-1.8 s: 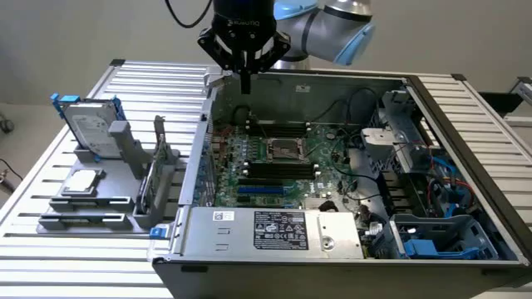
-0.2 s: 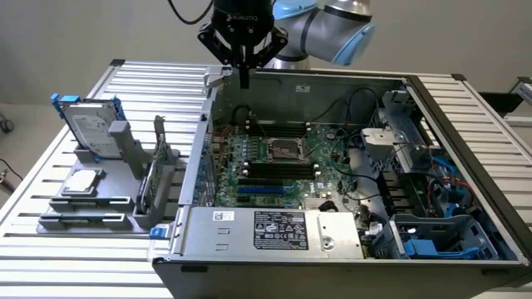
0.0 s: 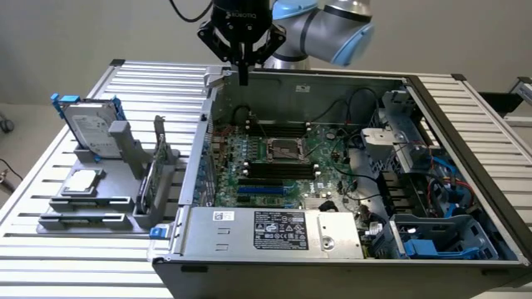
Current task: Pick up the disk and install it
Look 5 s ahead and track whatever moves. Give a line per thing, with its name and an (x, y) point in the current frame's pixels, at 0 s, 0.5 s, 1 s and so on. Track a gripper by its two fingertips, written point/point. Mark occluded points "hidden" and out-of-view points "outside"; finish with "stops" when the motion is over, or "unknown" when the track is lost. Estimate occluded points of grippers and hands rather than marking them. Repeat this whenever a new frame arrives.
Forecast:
gripper: (244, 85)/(244, 85) (236, 81)/(235, 81) (224, 82)/(224, 82) (213, 82)/(213, 82) (204, 81)/(204, 81) (194, 79)/(194, 79) (183, 77)/(182, 77) (171, 76)/(171, 76) (159, 75)/(159, 75) (147, 74)/(146, 74) (134, 74)/(134, 74)

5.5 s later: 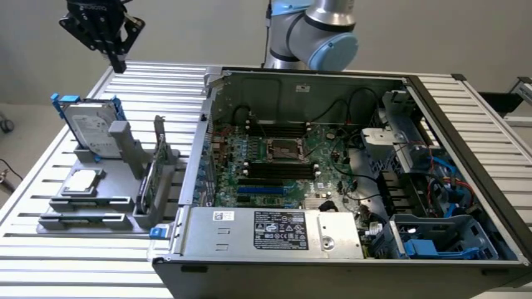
gripper: (122, 73)/(121, 73) (108, 73)/(108, 73) (95, 73)/(95, 73) (81, 72)/(81, 72) (70, 72)/(70, 72) stops

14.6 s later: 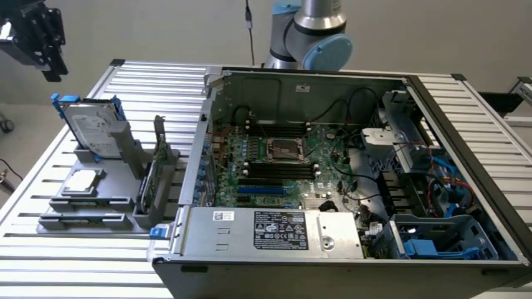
gripper: (64, 78)/(60, 83) (64, 76)/(54, 88) (62, 80)/(50, 95) (64, 84)/(52, 99) (69, 87)/(58, 102) (73, 91)/(63, 105) (78, 90)/(69, 105) (77, 93)/(67, 107) (76, 96)/(67, 110) (75, 99)/(66, 114) (77, 102)/(68, 118)

